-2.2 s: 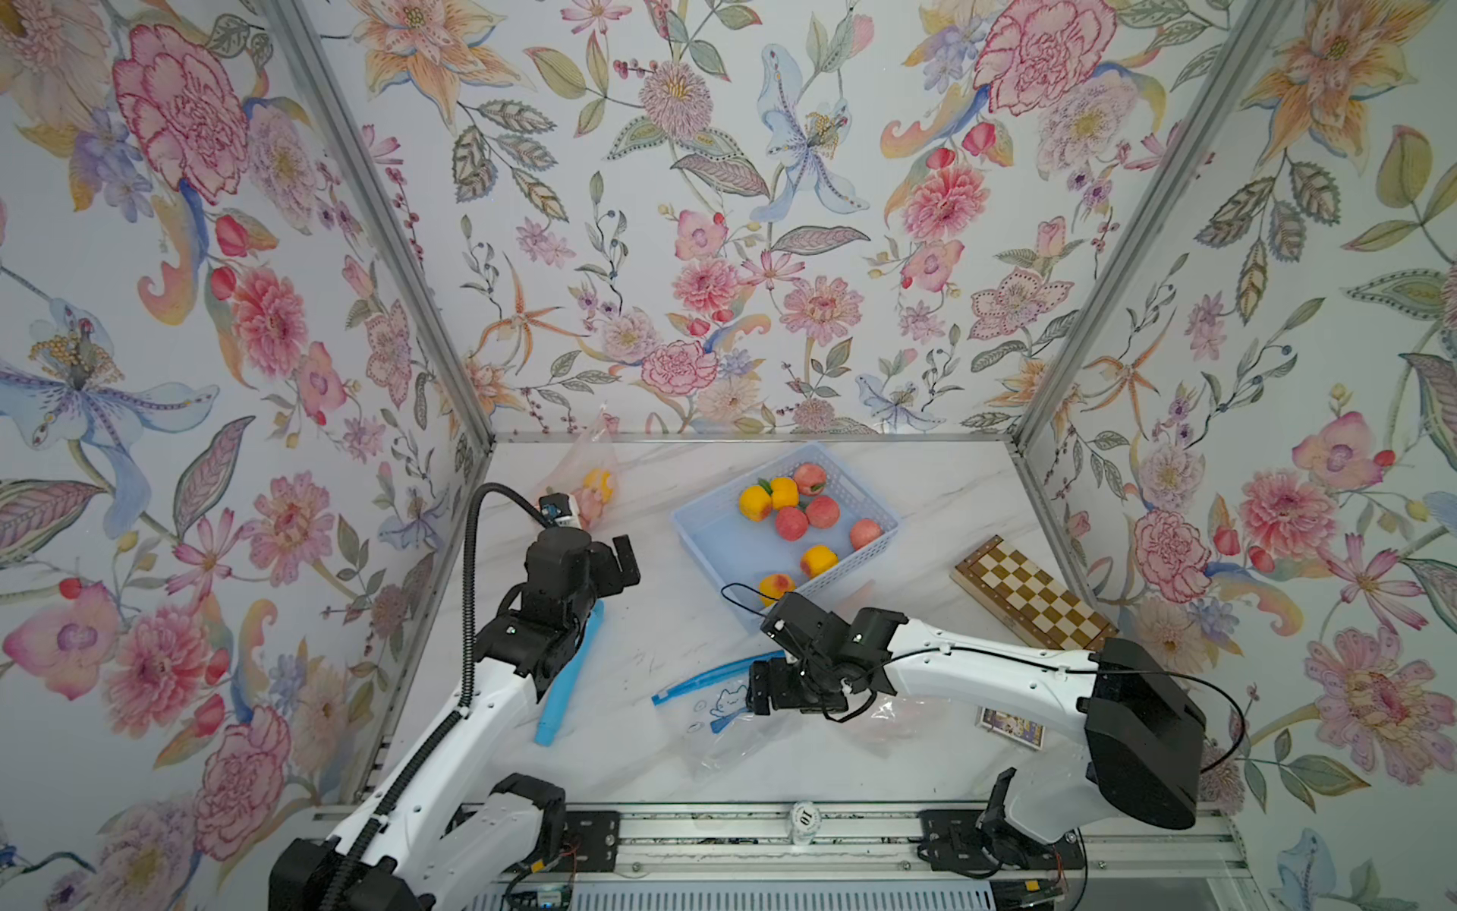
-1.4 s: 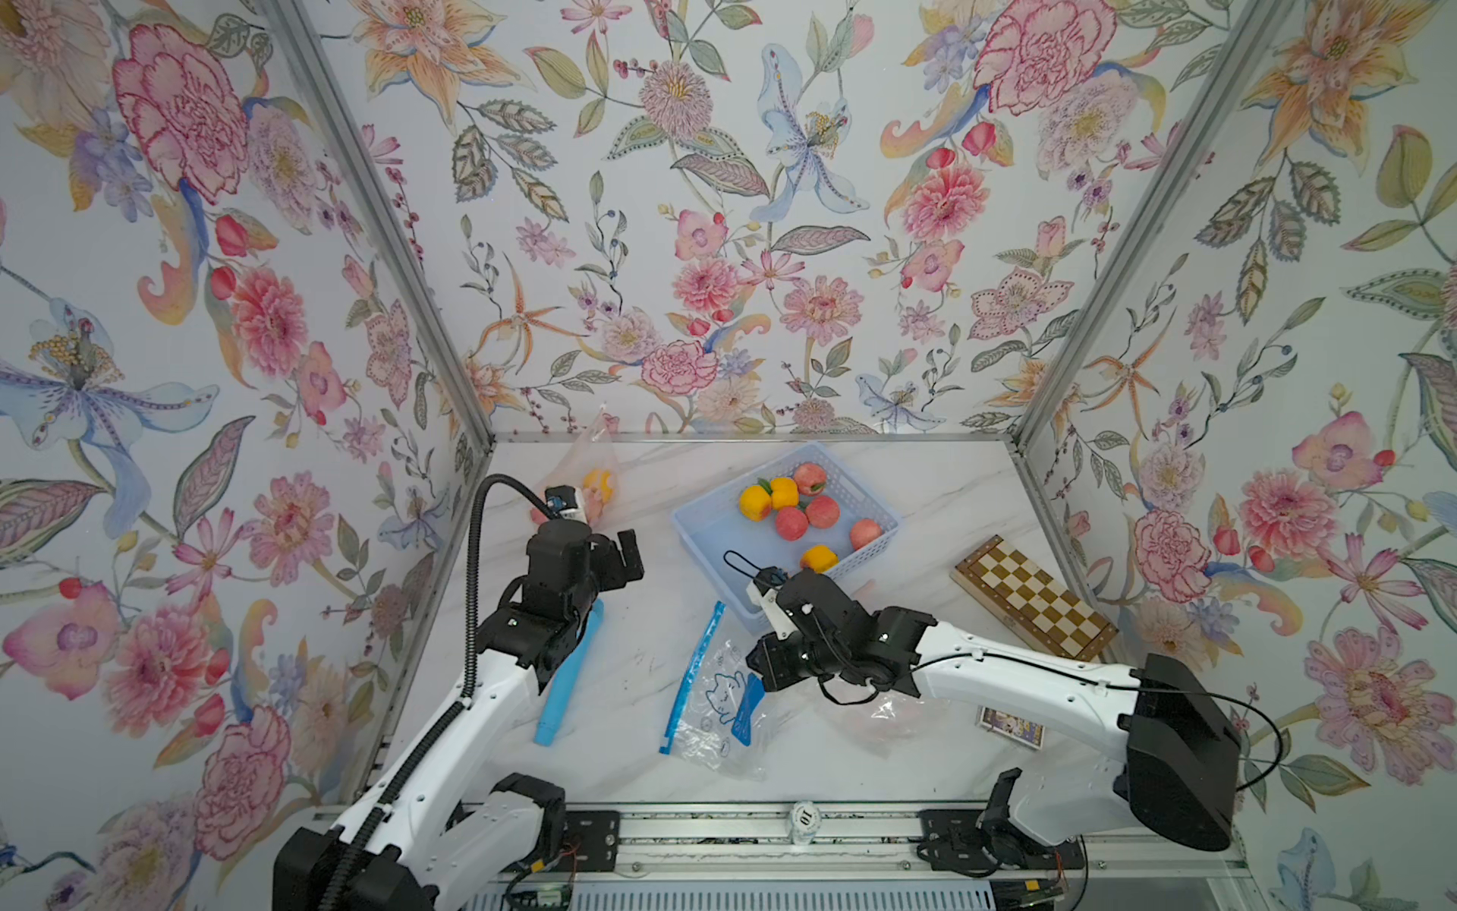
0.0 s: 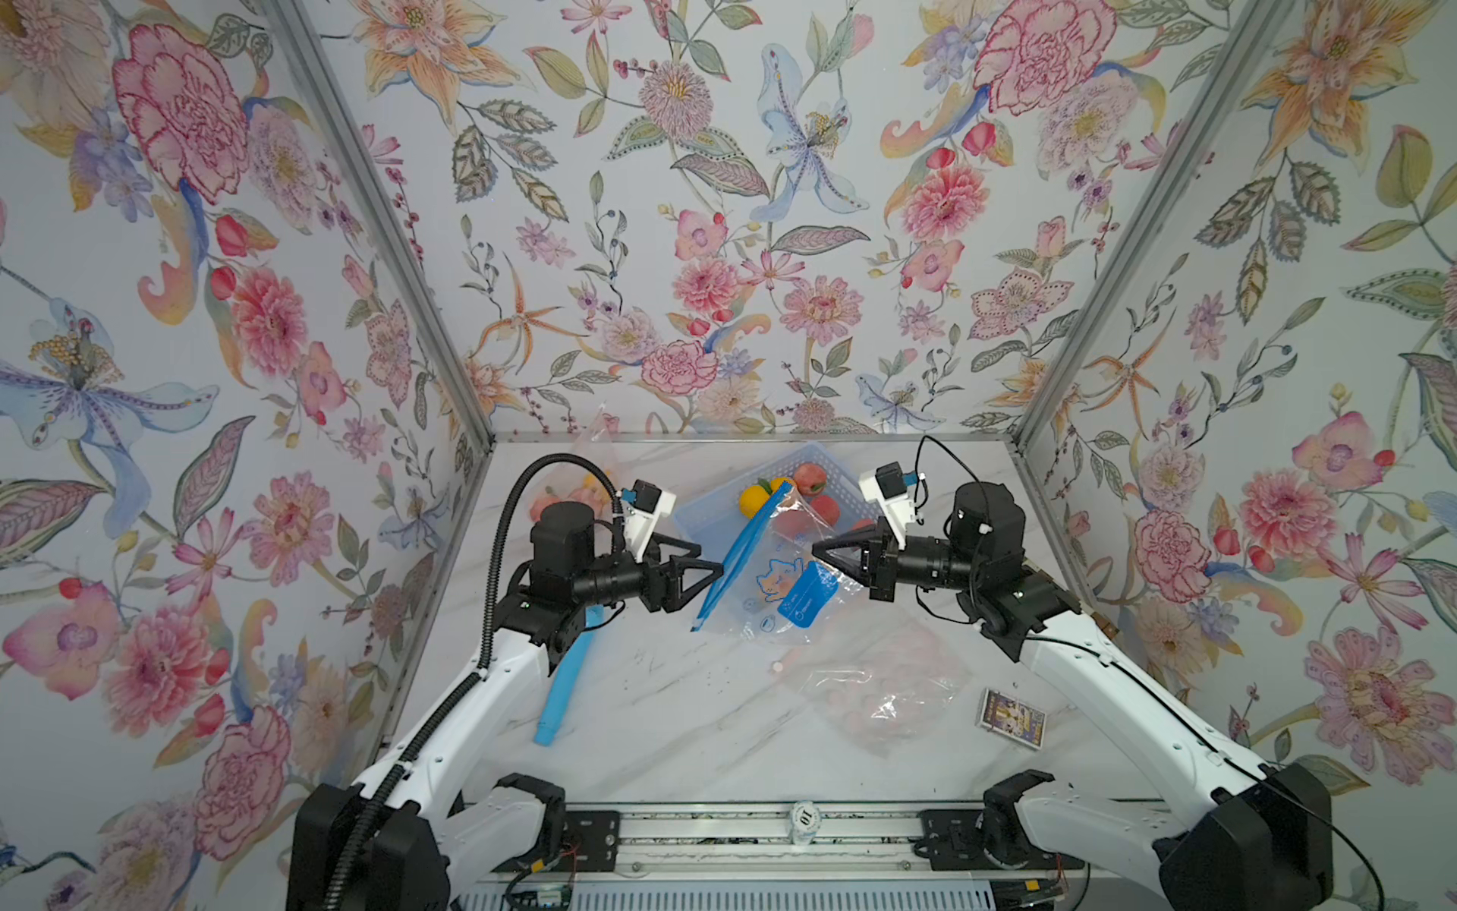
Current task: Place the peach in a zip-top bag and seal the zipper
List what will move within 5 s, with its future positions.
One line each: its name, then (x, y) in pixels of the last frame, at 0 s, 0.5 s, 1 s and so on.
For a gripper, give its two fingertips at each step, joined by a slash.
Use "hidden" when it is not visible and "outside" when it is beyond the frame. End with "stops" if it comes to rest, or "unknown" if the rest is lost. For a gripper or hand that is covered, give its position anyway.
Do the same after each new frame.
clear zip-top bag with blue zipper: (774, 565) (774, 560) (690, 528) (599, 526) (621, 531) (655, 543) (660, 551) (653, 560) (662, 567) (671, 575) (679, 581)
robot's left gripper: (702, 551)/(723, 570) (726, 560)/(730, 563) (661, 537)/(662, 538) (573, 542)/(574, 542) (605, 546)/(605, 546) (637, 548)/(637, 548) (634, 543)/(634, 543) (610, 547)/(611, 546) (612, 557)/(637, 554) (617, 559)/(650, 556) (617, 556)/(663, 552)
robot's right gripper: (814, 550)/(814, 549) (810, 545)/(811, 544) (789, 537)/(817, 519) (743, 516)/(786, 511) (665, 512)/(699, 514) (642, 520)/(673, 523) (661, 539)/(687, 541) (657, 552)/(661, 552) (674, 577)/(675, 577) (678, 572)/(679, 572) (685, 569)/(686, 569)

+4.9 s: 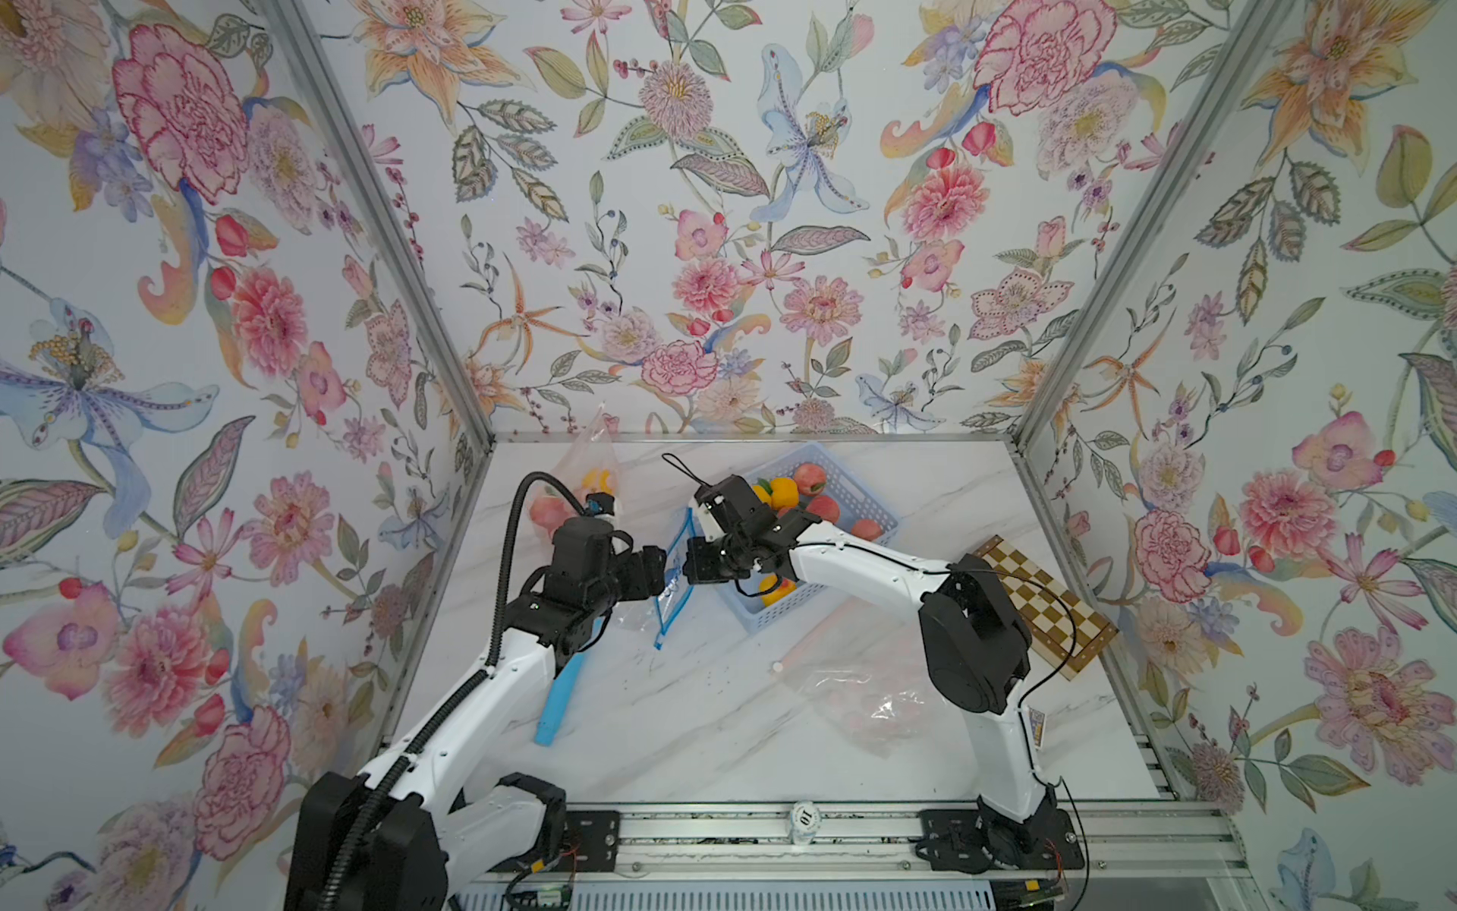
robot's left gripper: (619, 559)/(663, 555) (629, 561)/(684, 564) (639, 554)/(658, 555) (635, 553)/(636, 553) (635, 559)/(635, 559) (611, 563)/(612, 563) (624, 558)/(625, 558) (629, 554)/(630, 554) (644, 553)/(645, 553) (651, 560)/(652, 560) (653, 567)/(654, 567)
robot's right gripper: (684, 571)/(685, 571) (684, 570)/(685, 570) (684, 571)/(685, 571) (682, 557)/(694, 557) (651, 548)/(683, 544) (688, 554)/(700, 553) (666, 564)/(696, 558) (696, 524)/(731, 520) (750, 512)/(786, 511) (745, 495)/(779, 494) (737, 504)/(772, 502)

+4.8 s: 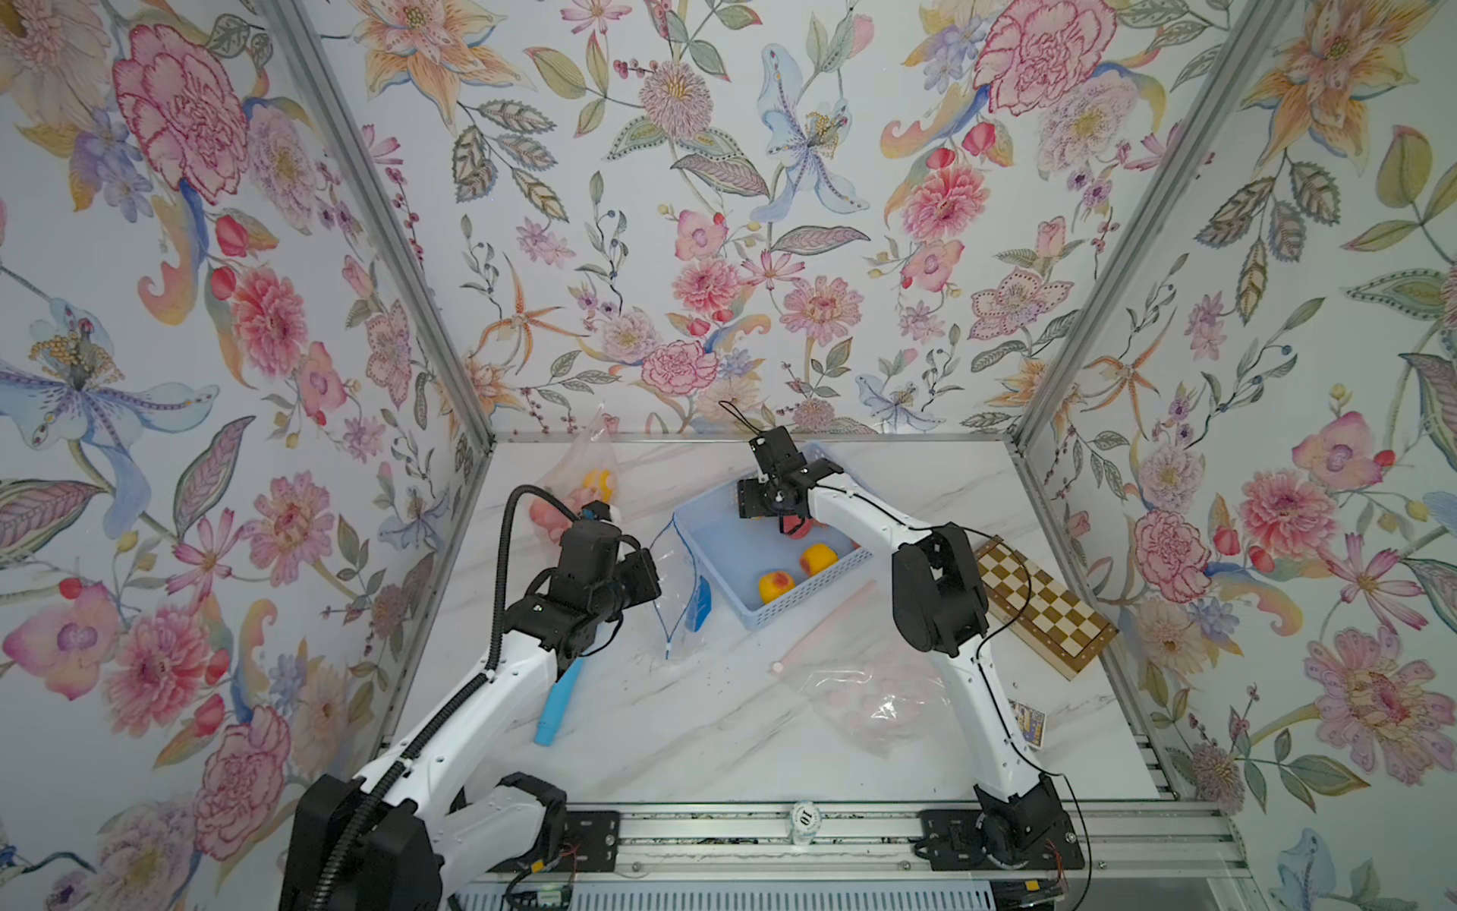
yellow peach with red blush: hidden hidden hidden (725, 512) (683, 522) (678, 544) (665, 588) (662, 598) (660, 606) stops
robot's right gripper: (741, 502)/(774, 500) (739, 500)/(766, 498) (742, 504)/(762, 501) (723, 507)/(744, 503) (680, 522)/(699, 517) (675, 544)/(693, 539) (677, 548)/(711, 541) (693, 521)/(729, 515) (776, 473)/(816, 475) (788, 475)/(826, 476) (789, 480)/(825, 480)

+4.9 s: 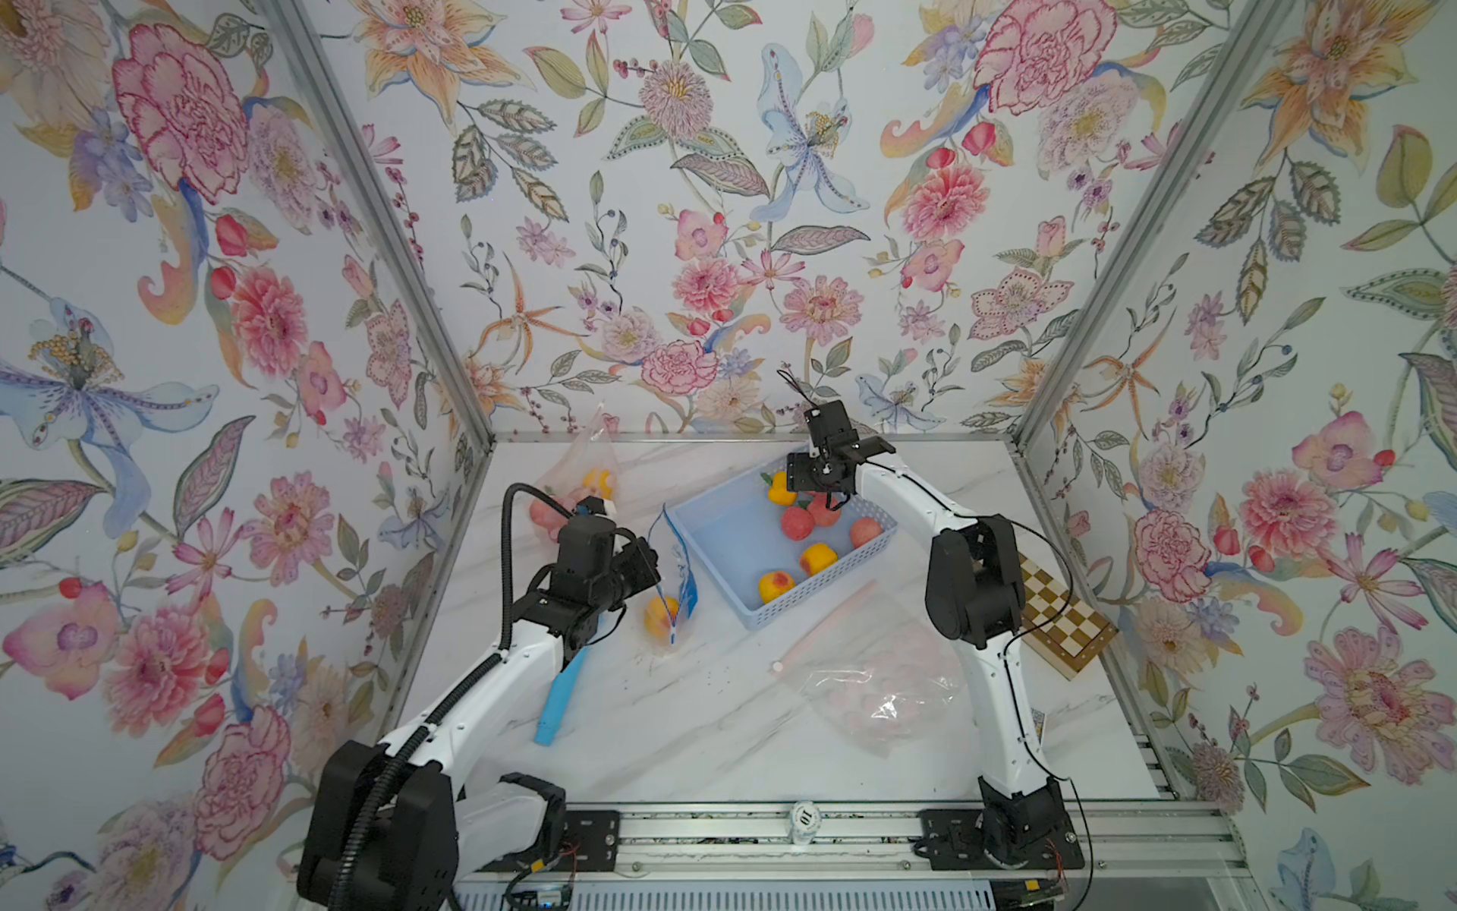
yellow bell pepper: (781, 487) (781, 487) (778, 491) hidden hidden hidden (715, 496) (682, 523) (682, 544) (683, 561) (676, 570)
robot's right gripper: (790, 476)/(826, 476) (788, 479)/(822, 478) (774, 478)/(805, 475) (760, 488)/(793, 483) (761, 497)/(790, 493) (751, 497)/(778, 492) (701, 503)/(728, 497) (657, 531)/(683, 524) (663, 552)/(690, 546) (675, 573)/(705, 563) (660, 583)/(688, 566)

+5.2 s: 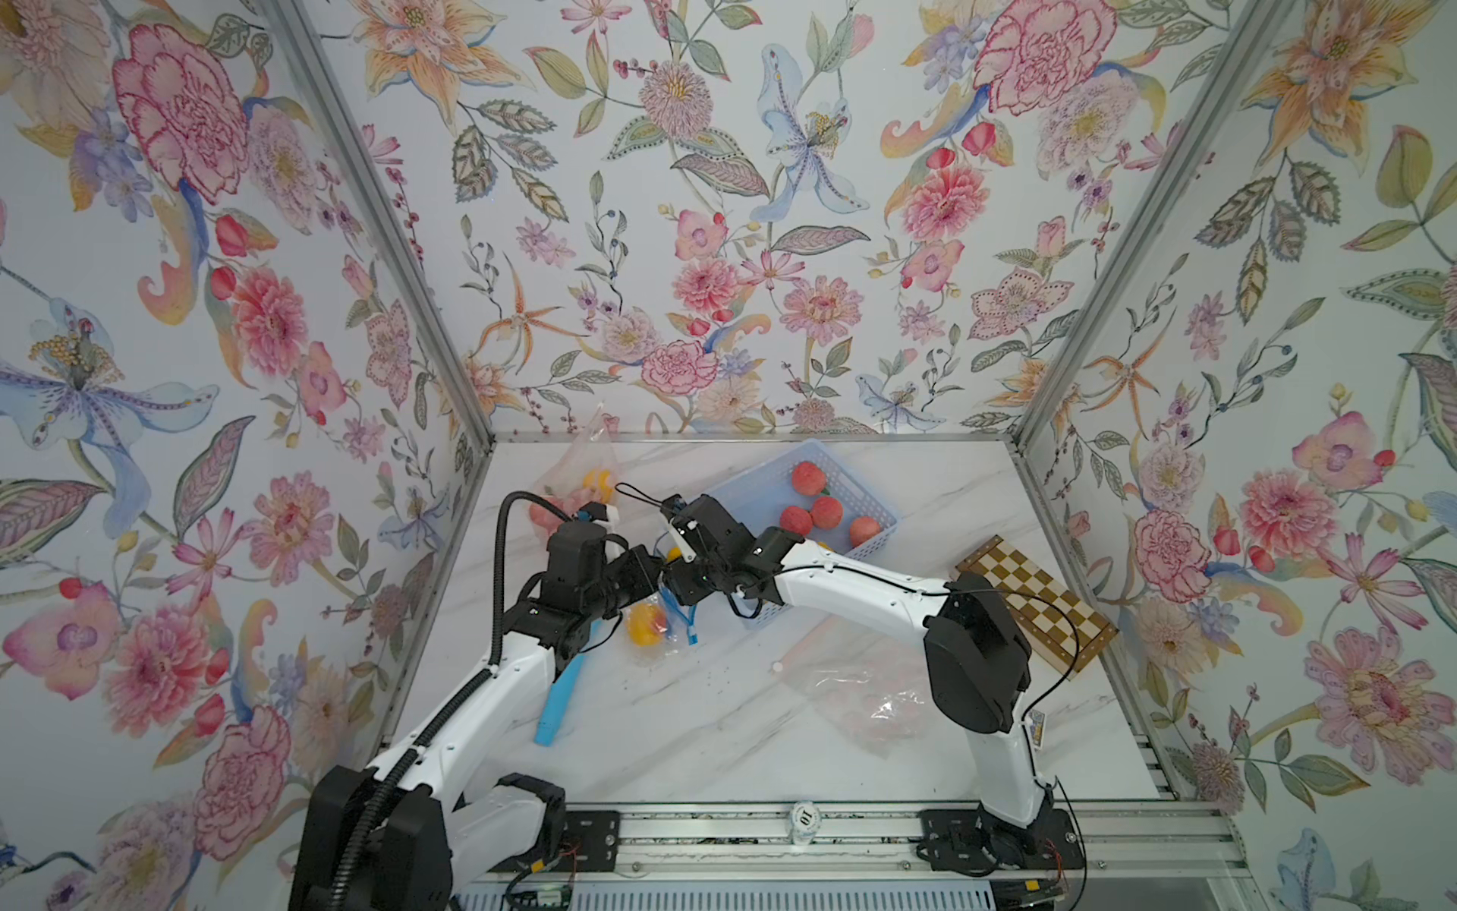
robot's left gripper: (662, 563)/(662, 563) (661, 564)/(662, 564) (666, 562)/(666, 562) (669, 561)/(669, 561) (670, 560)/(671, 559) (667, 557)/(668, 557) (666, 561)/(666, 560) (633, 566)/(634, 566) (619, 566)/(620, 566) (631, 566)/(631, 566) (650, 559)/(651, 559)
robot's right gripper: (666, 580)/(693, 564) (679, 577)/(708, 562) (667, 588)/(699, 569) (668, 588)/(704, 567) (671, 572)/(707, 556) (698, 594)/(722, 594) (684, 590)/(705, 594) (696, 570)/(697, 570) (700, 568)/(709, 567) (698, 559)/(724, 554) (781, 510)/(818, 508)

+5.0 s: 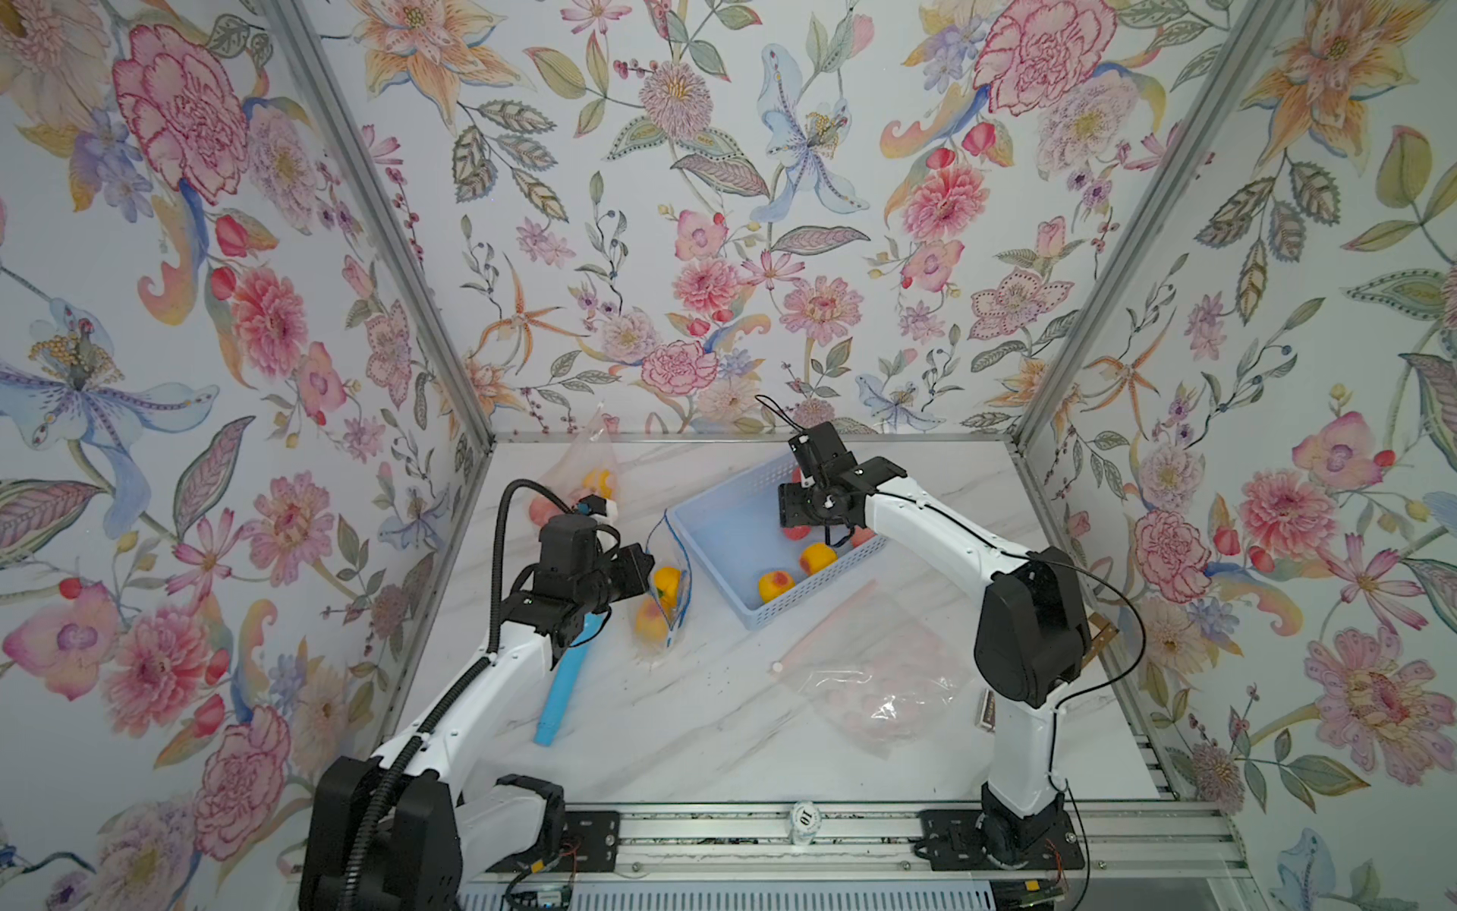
pink peach: (795, 522) (795, 522) (793, 522) (785, 521) (756, 518) (679, 520) (643, 537) (656, 560) (658, 575) stops
robot's right gripper: (783, 510)/(819, 507) (777, 521)/(813, 514) (773, 521)/(809, 514) (775, 529)/(802, 522) (743, 512)/(768, 505) (652, 516)/(676, 506) (629, 542)/(652, 533) (656, 562)/(680, 555) (648, 558)/(683, 546) (649, 547)/(685, 535) (724, 504)/(764, 498)

